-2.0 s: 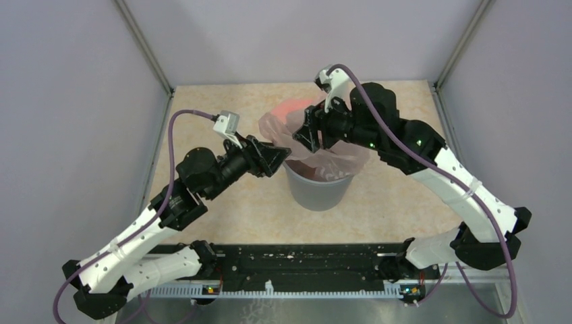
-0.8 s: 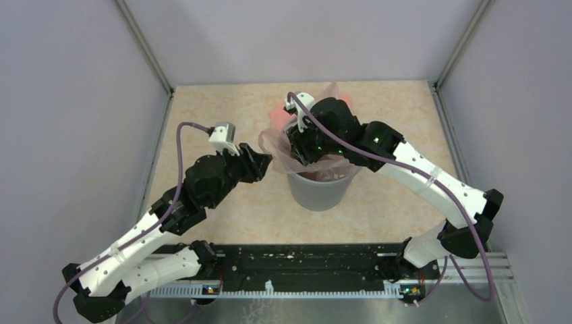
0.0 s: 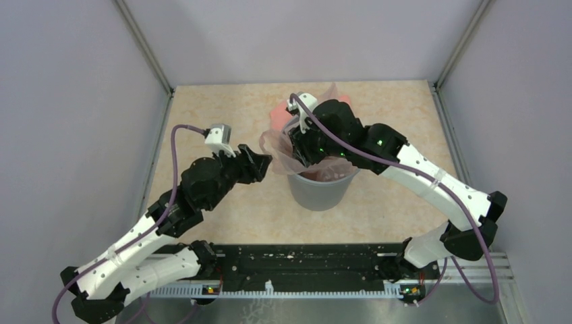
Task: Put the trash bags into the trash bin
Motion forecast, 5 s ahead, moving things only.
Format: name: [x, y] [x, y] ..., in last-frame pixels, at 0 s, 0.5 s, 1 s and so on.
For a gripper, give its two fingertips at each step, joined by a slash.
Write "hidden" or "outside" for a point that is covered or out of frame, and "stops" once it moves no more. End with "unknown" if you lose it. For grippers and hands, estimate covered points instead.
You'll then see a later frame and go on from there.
translucent pink trash bag: [315, 141] [315, 141] [316, 142] [316, 145] [315, 146] [314, 144] [320, 145] [328, 152] [329, 156] stops
robot's left gripper: [254, 155]/[270, 156] [261, 152]/[269, 151] [268, 152]/[268, 152] [272, 154]/[272, 154] [272, 153]/[272, 153] [271, 152]/[271, 152] [275, 157]/[275, 157] [280, 170]/[280, 170] [281, 179]/[281, 179] [276, 178]/[276, 178] [273, 164]/[273, 164]
robot's right gripper: [293, 154]/[301, 147] [291, 153]/[300, 144] [288, 154]/[297, 146] [293, 138]/[312, 124] [330, 114]/[351, 106] [329, 125]/[343, 121] [355, 119]/[355, 119] [379, 148]/[379, 148] [378, 166]/[378, 166] [375, 161]/[375, 161] [370, 166]/[370, 166]

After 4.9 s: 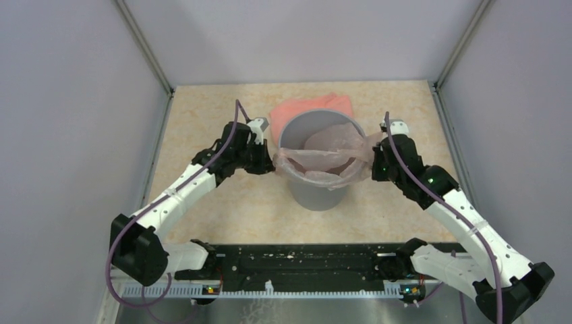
translucent pink trash bag: [328, 156] [318, 158] [316, 159] [316, 159] [318, 160] [318, 160] [318, 160] [318, 160] [318, 152] [313, 149] [310, 148]
robot's left gripper: [274, 167]/[274, 167] [264, 153]/[264, 153] [269, 148]/[269, 148] [270, 149]/[270, 149] [270, 148]/[270, 148] [270, 147]/[270, 147] [270, 146]/[270, 146] [271, 146]/[271, 146] [271, 143]/[271, 143] [272, 142]/[272, 142] [273, 149]/[273, 149]
robot's right gripper: [374, 165]/[374, 165] [355, 172]/[355, 172] [357, 172]/[376, 170] [366, 159]/[387, 155] [327, 149]/[340, 138] [317, 156]/[328, 144] [316, 158]/[319, 154] [318, 147]/[318, 147] [322, 114]/[322, 114] [327, 91]/[327, 91] [330, 97]/[330, 97]

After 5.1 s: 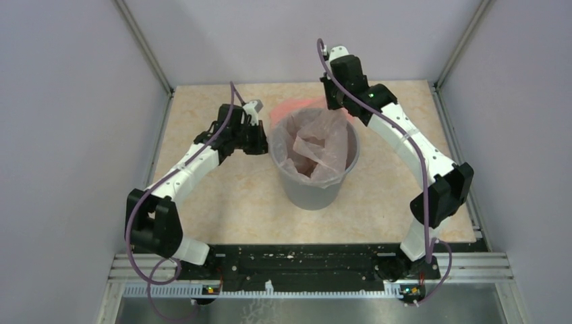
translucent pink trash bag: [310, 148] [310, 149] [310, 149] [310, 150] [310, 150] [311, 150] [313, 148] [315, 148] [315, 147] [310, 149] [299, 154]
grey trash bin: [315, 158] [315, 158] [315, 158] [314, 158] [313, 158] [313, 158] [313, 158] [313, 158] [313, 158] [309, 159] [299, 164]
robot's right gripper: [331, 97]/[331, 97] [331, 106]/[341, 103] [313, 111]/[334, 101] [299, 148]/[314, 136] [297, 151]/[305, 145] [315, 139]/[315, 139] [369, 135]/[369, 135] [384, 145]/[384, 145] [366, 152]/[366, 152] [347, 157]/[347, 157] [337, 167]/[337, 167]

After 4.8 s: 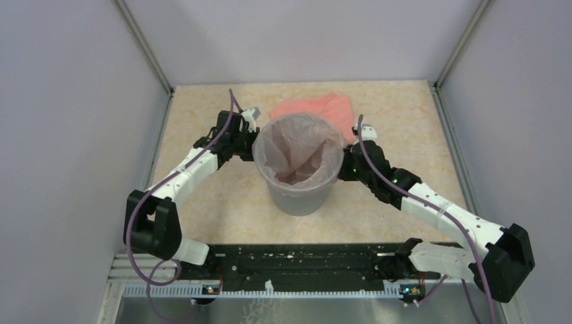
robot's left gripper: [270, 157]/[270, 157] [271, 161]/[271, 161] [271, 167]/[271, 167] [268, 174]/[268, 174] [261, 180]/[261, 180] [255, 183]/[255, 183] [252, 178]/[252, 178] [254, 174]/[254, 174] [246, 176]/[253, 174] [242, 168]/[249, 165] [252, 163]/[257, 162]
robot's right gripper: [335, 166]/[335, 166] [339, 175]/[339, 175] [343, 176]/[345, 176] [348, 185]/[349, 185] [357, 188]/[357, 189] [362, 184]/[362, 184] [365, 182]/[367, 184] [357, 180]/[366, 185] [359, 170]/[377, 178] [358, 135]/[382, 141] [318, 127]/[347, 122]

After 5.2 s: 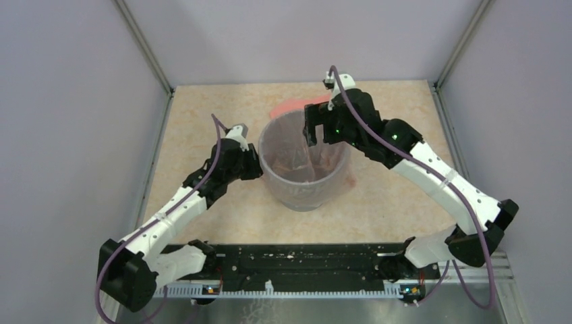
translucent pink trash bag: [305, 159] [312, 160] [318, 160] [319, 160] [320, 160] [322, 160] [322, 157] [322, 156] [323, 154] stops
grey trash bin: [304, 161] [312, 162] [320, 162] stops
robot's left gripper: [262, 166]/[267, 166] [281, 175]/[285, 175] [270, 168]/[275, 168] [266, 172]/[270, 172] [271, 176]/[274, 176] stops
robot's right gripper: [305, 131]/[334, 123] [303, 153]/[330, 142] [307, 173]/[331, 161] [313, 179]/[333, 170] [315, 180]/[333, 172] [316, 182]/[334, 174] [317, 183]/[335, 175] [318, 184]/[336, 176] stops

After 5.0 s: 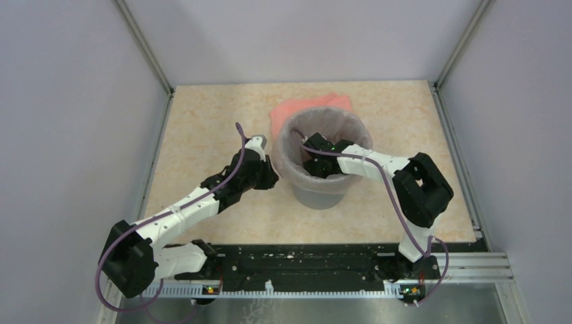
robot's left gripper: [275, 177]/[278, 177] [277, 177]/[279, 177] [278, 178]/[280, 178] [280, 179]/[283, 179] [283, 180]/[286, 181] [285, 184]/[287, 184] [285, 184]/[287, 184] [275, 182]/[280, 182] [258, 172]/[267, 172] [265, 137]/[282, 137] [276, 142]/[295, 144]
robot's right gripper: [321, 188]/[338, 180] [321, 186]/[339, 178] [322, 185]/[340, 177] [321, 182]/[339, 174] [318, 178]/[336, 169] [316, 178]/[335, 169] [313, 172]/[333, 165] [312, 158]/[333, 151] [323, 138]/[347, 132] [349, 130]/[379, 128] [344, 138]/[369, 137]

